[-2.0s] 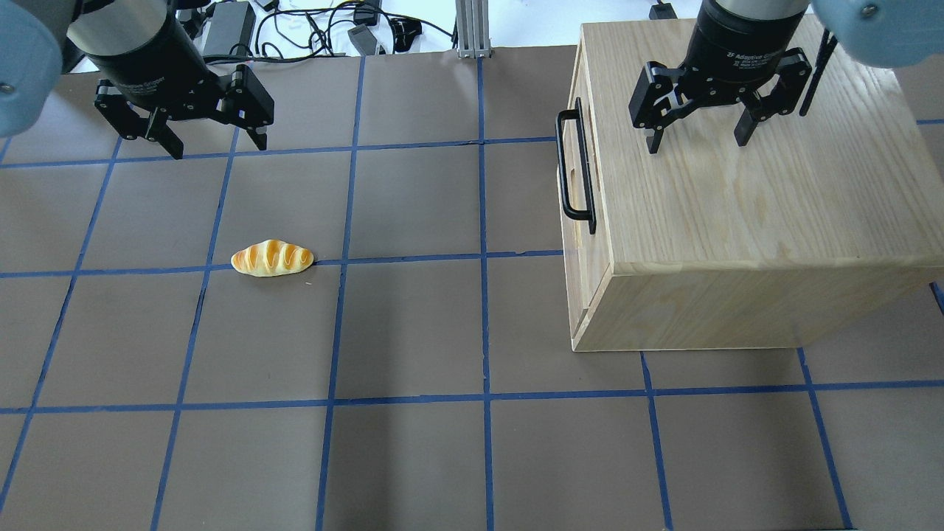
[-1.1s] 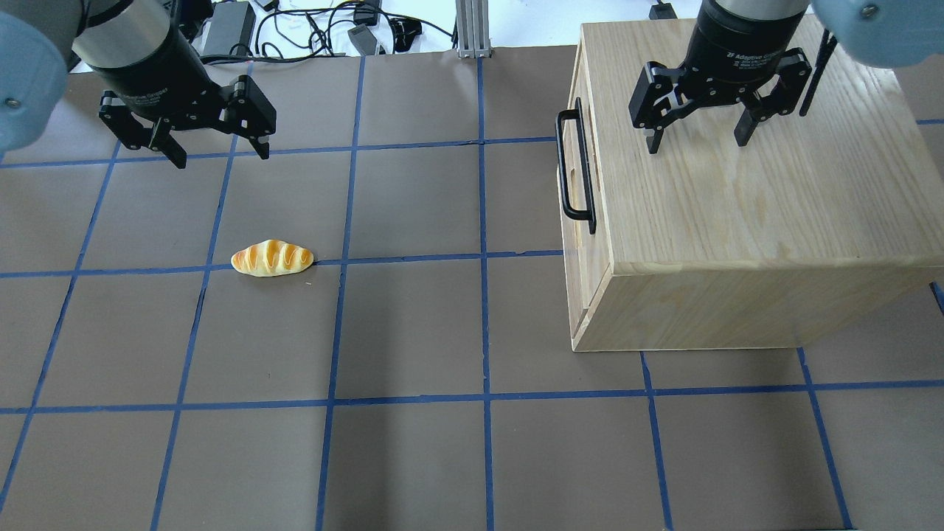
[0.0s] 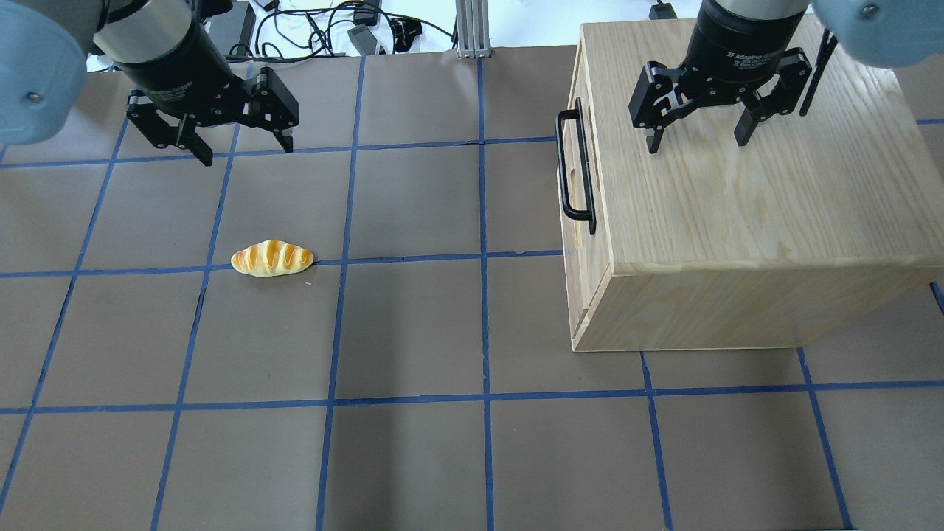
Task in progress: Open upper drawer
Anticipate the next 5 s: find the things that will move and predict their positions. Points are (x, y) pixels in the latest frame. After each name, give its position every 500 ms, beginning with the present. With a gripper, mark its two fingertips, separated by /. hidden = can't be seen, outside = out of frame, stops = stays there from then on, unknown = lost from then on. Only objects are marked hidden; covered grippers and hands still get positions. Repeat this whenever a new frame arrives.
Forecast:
wooden upper drawer with black handle: (711, 168) (711, 168) (711, 168) (711, 168) (711, 168) (711, 168) (709, 168) (703, 167) (689, 169) (675, 169) (663, 170)
robot's left gripper: (211, 159)/(286, 147) (304, 150)/(375, 128) (405, 150)/(469, 117) (474, 168)/(536, 136) (502, 182)/(563, 155) (513, 185)/(573, 160) (510, 186)/(570, 162) (500, 184)/(559, 163) (488, 176)/(548, 156) (471, 169)/(530, 149) (455, 164)/(513, 144)

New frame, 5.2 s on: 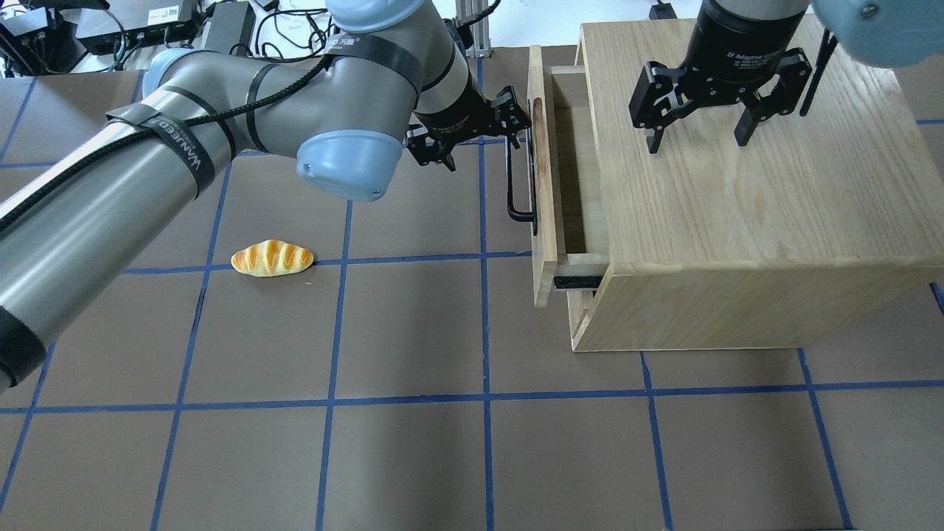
wooden upper drawer with black handle: (659, 170) (643, 171) (634, 171) (627, 170) (618, 169) (608, 165) stops
robot's left gripper: (451, 164)/(509, 143) (439, 166)/(497, 146) (432, 164)/(489, 144) (422, 161)/(480, 144) (414, 157)/(472, 141) (404, 152)/(461, 135) (402, 151)/(460, 134) (392, 151)/(454, 132) (307, 133)/(378, 122) (195, 134)/(271, 128) (180, 160)/(255, 156)

